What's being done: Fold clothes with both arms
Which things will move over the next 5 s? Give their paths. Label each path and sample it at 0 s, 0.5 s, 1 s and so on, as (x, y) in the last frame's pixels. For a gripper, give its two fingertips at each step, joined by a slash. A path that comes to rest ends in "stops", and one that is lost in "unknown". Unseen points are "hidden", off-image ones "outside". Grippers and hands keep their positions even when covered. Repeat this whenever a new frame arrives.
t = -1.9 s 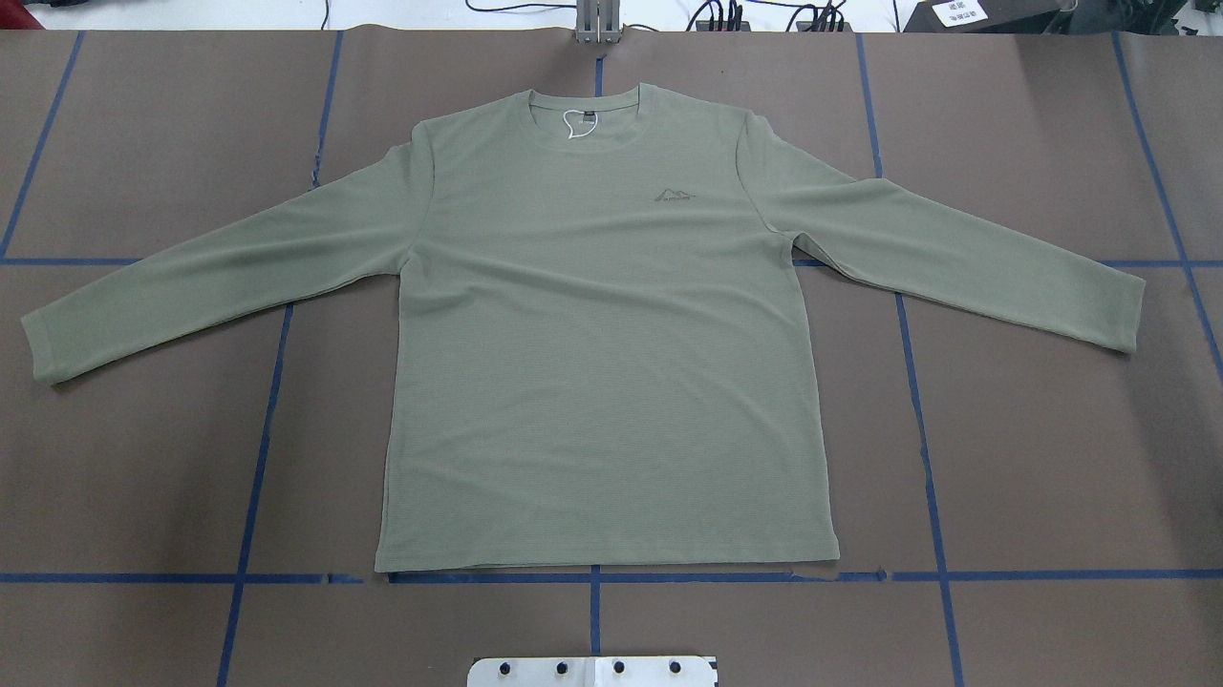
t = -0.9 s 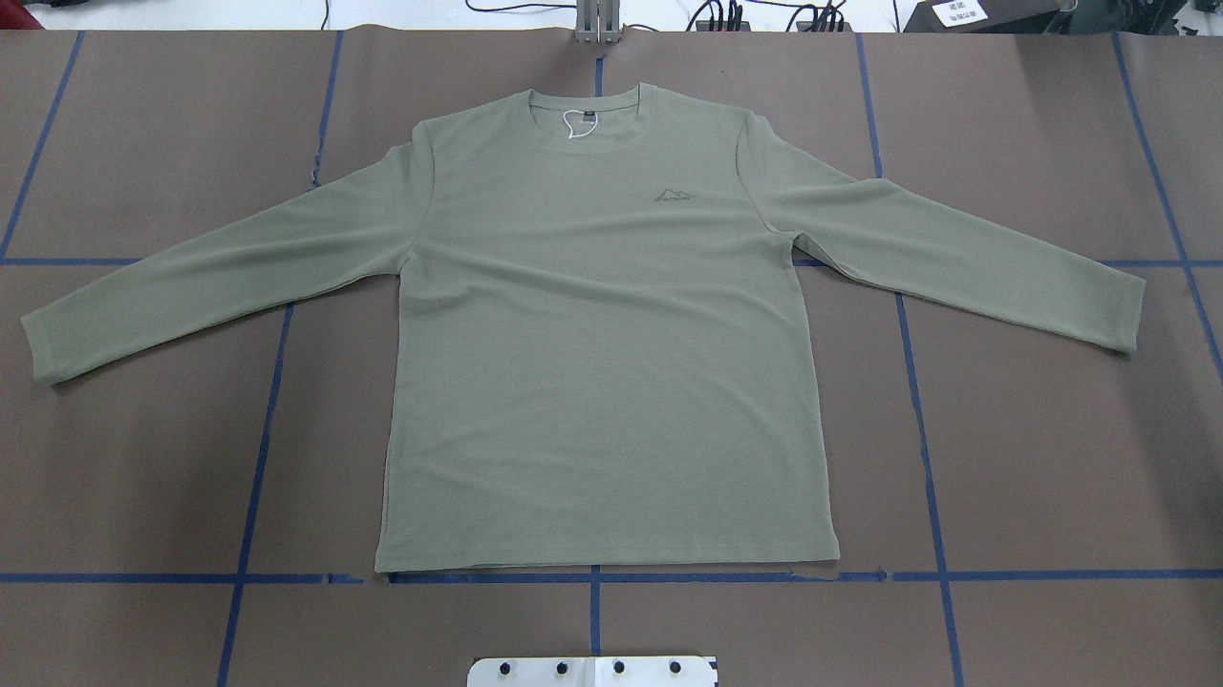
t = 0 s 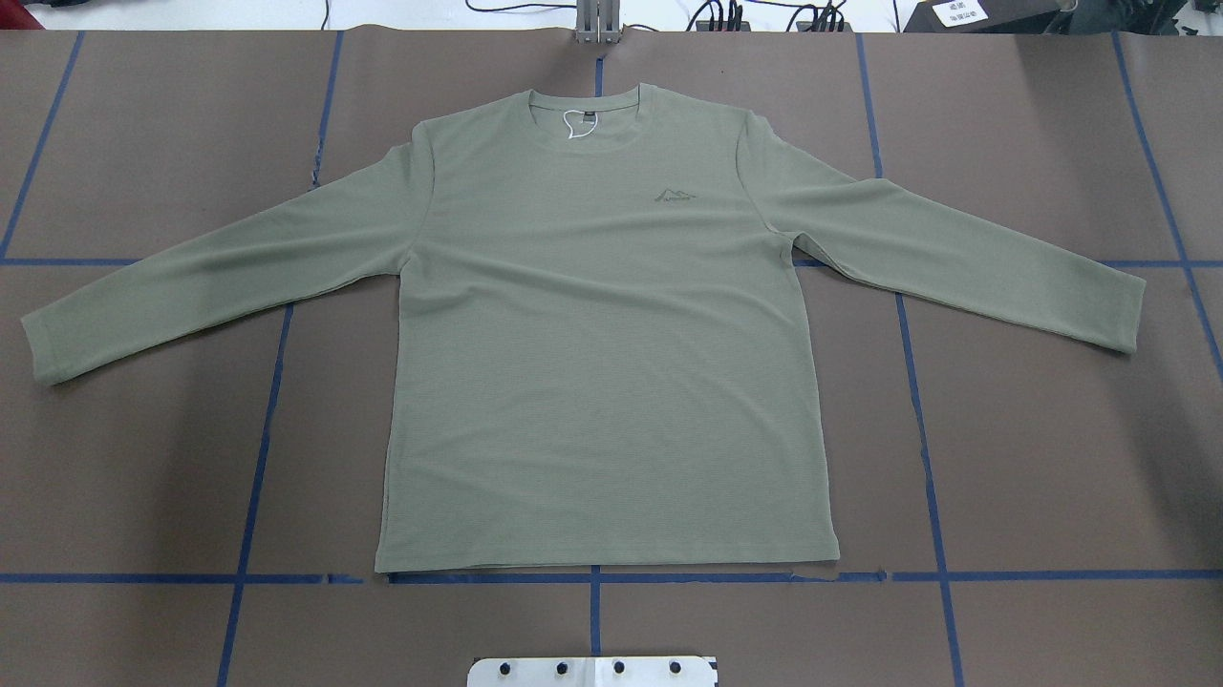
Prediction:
robot's right gripper: outside (1202, 290)/outside (1132, 294)/(1185, 276) (1120, 318)/(1173, 301) (1109, 322)/(1162, 304) (1105, 320)/(1158, 302) (1112, 326)/(1161, 309) (1119, 319)/(1135, 313) (1125, 307)/(1127, 306) (1074, 249)/(1075, 249) (887, 158)/(889, 158)

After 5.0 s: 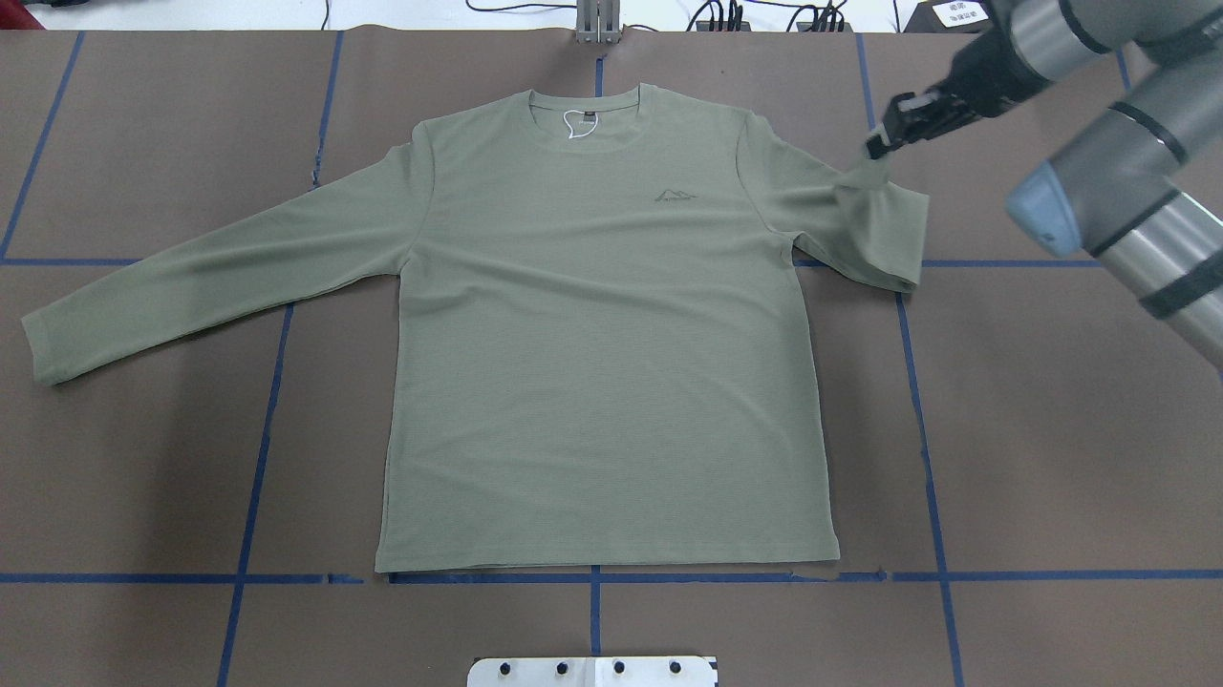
robot's left gripper: outside outside outside outside outside outside outside outside/(23, 269) outside/(69, 313) (4, 343)/(74, 332) (6, 353)/(74, 343)
robot's right gripper: (874, 155)/(876, 154) (614, 128)/(616, 128) (493, 209)/(495, 209) (456, 229)/(458, 228) (402, 243)/(438, 230) (372, 256)/(446, 236) (431, 230)/(504, 217) (583, 185)/(659, 180) (812, 162)/(890, 151) (915, 165)/(992, 148) (926, 169)/(1004, 151)

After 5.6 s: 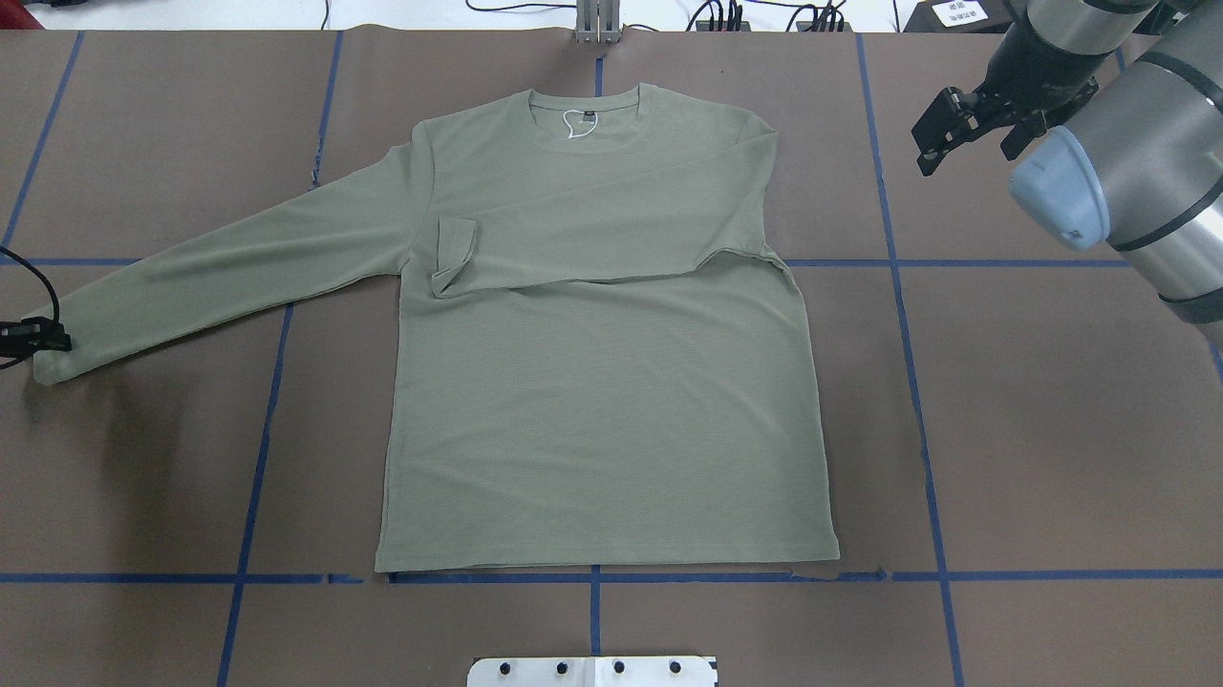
green long-sleeve shirt: (554, 324) (554, 324) (554, 324) (563, 325) (572, 326) (584, 329) (598, 332) stops
robot's left gripper: (22, 351)/(69, 344) (40, 349)/(60, 345) (50, 346)/(56, 345) (76, 338)/(78, 337) (166, 277)/(168, 277) (319, 166)/(321, 165) (538, 77)/(540, 76) (670, 157)/(672, 156) (723, 211)/(727, 209) (745, 239)/(801, 204) (668, 259)/(734, 221)
robot's right gripper: (924, 170)/(1000, 155) (925, 171)/(1002, 156) (928, 170)/(1004, 156) (943, 162)/(1020, 149) (997, 184)/(1076, 172) (1102, 223)/(1182, 209) (1171, 258)/outside (1182, 265)/outside (1181, 264)/outside (1171, 259)/outside (1138, 255)/(1214, 244)

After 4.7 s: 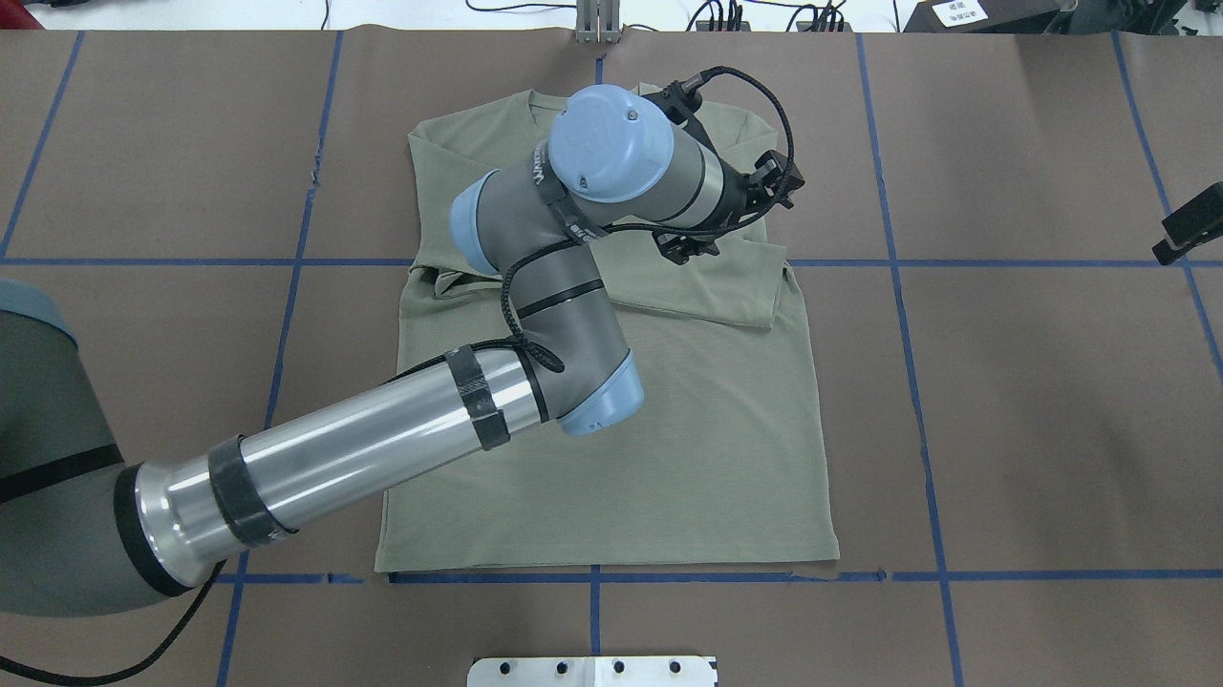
robot's left gripper: (718, 245)/(785, 203) (600, 278)/(667, 246) (454, 317)/(525, 299) (346, 354)/(419, 343) (323, 361)/(398, 351) stops
robot's right gripper: (1162, 258)/outside (1075, 264)/(1149, 258) (948, 315)/(1021, 317) (851, 421)/(926, 425) (797, 510)/(872, 516) (786, 537)/(862, 543) (794, 540)/(869, 546) (792, 541)/(864, 547) (800, 544)/(850, 548) (813, 544)/(832, 546) (819, 546)/(821, 546)

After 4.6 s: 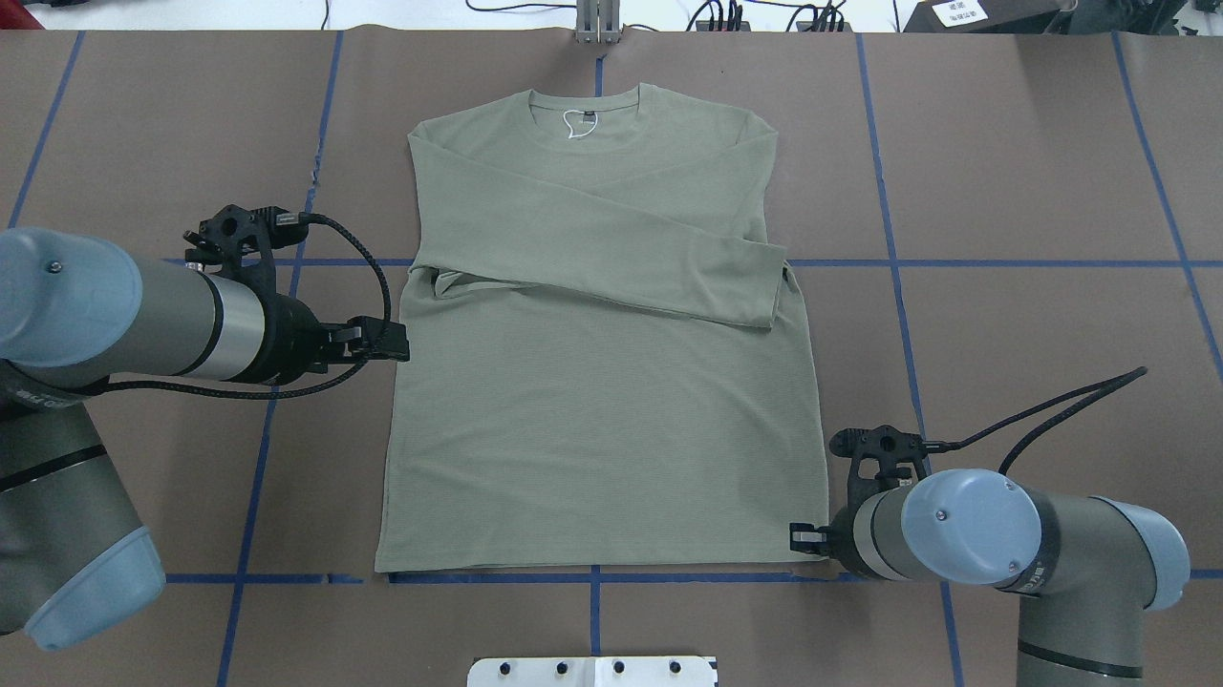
green long-sleeve shirt: (602, 336) (602, 336) (602, 336) (602, 336) (602, 336) (602, 336) (602, 336) (602, 336) (602, 336) (602, 342) (608, 390)
robot's left gripper: (330, 361)/(405, 351) (329, 367)/(404, 356) (333, 451)/(407, 433) (352, 548)/(424, 528) (350, 555)/(419, 536) (356, 553)/(421, 536) (372, 551)/(422, 537) (375, 550)/(413, 539) (395, 544)/(397, 544) (388, 544)/(390, 544) (395, 580)/(398, 580)
robot's right gripper: (817, 545)/(828, 545) (818, 547)/(820, 547) (812, 542)/(814, 542) (808, 536)/(810, 536) (807, 533)/(810, 533) (808, 532)/(810, 532) (809, 531)/(811, 531) (810, 527)/(812, 527) (809, 526)/(812, 526) (815, 523)/(818, 523) (851, 551)/(853, 552)

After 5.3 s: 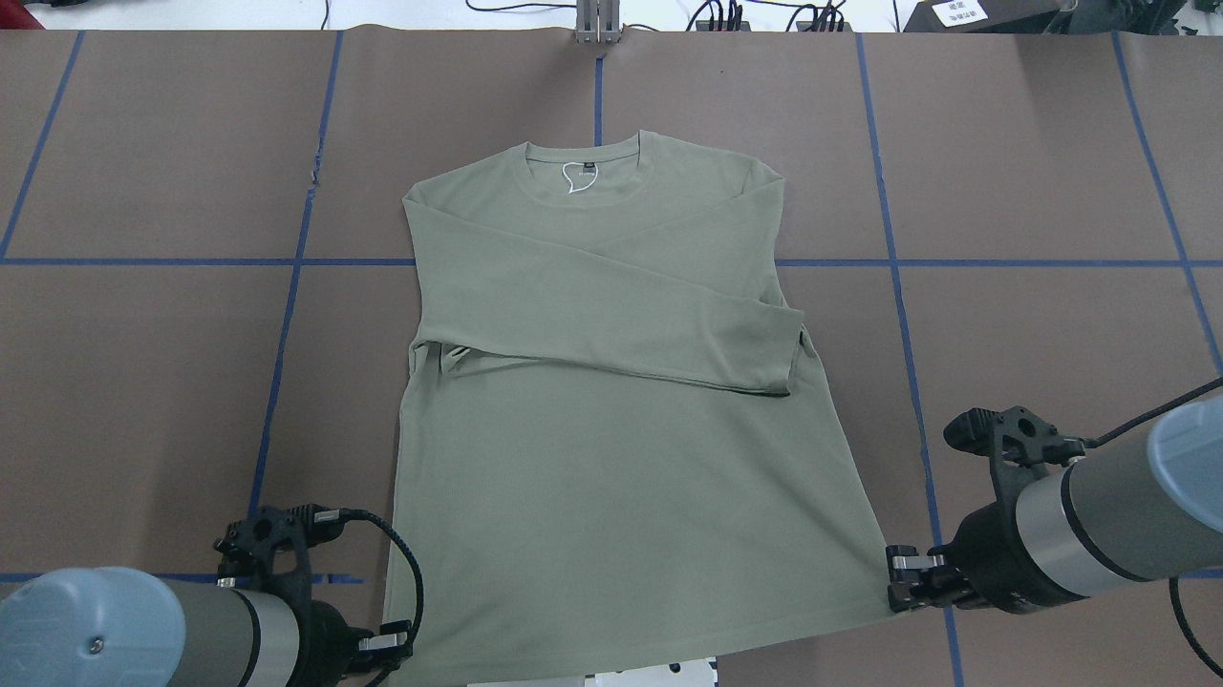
green long-sleeve shirt: (611, 420) (611, 423) (608, 350) (605, 308) (599, 285) (599, 280) (602, 274) (602, 268) (600, 262) stops
robot's left gripper: (396, 646)/(398, 645) (384, 668)/(386, 667) (374, 534)/(376, 534) (375, 363)/(377, 362) (350, 233)/(352, 232) (369, 211)/(371, 210) (391, 201)/(393, 200) (389, 195)/(391, 194) (380, 187)/(382, 187) stops
robot's right gripper: (887, 594)/(890, 594) (895, 590)/(898, 591) (871, 429)/(874, 429) (857, 275)/(860, 276) (818, 172)/(820, 173) (782, 138)/(784, 138) (773, 132)/(775, 133) (769, 129)/(771, 130) (775, 121)/(777, 122) stops

